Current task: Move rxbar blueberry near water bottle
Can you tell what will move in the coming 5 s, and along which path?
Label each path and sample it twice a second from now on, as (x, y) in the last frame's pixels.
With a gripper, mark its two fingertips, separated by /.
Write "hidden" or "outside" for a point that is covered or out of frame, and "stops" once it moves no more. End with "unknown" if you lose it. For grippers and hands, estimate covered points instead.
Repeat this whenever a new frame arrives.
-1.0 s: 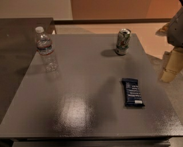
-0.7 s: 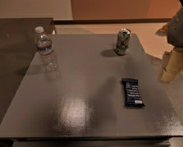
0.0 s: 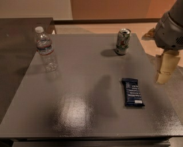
dark blue rxbar blueberry bar: (133, 92) (133, 92) (133, 92) (133, 92) (133, 92) (133, 92) (133, 92) (131, 92) (127, 89) (121, 90) (109, 93)
robot gripper: (142, 38)/(159, 83) (129, 45)/(156, 87) (120, 53)/(158, 90) (119, 60)/(161, 93) (118, 67)/(160, 98) (117, 75)/(157, 103) (116, 82)/(154, 107) (120, 89)/(143, 103) (119, 88)/(134, 99) (114, 89)/(126, 98) (102, 91)/(115, 101)

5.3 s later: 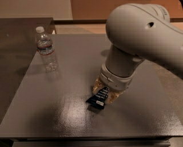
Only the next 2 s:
dark blue rxbar blueberry bar: (102, 95) (87, 92) (75, 85) (72, 81) (69, 77)
robot gripper: (94, 93)/(107, 103) (81, 88)/(92, 99) (71, 82)/(80, 92) (68, 78)/(77, 87) (65, 73)/(74, 83)

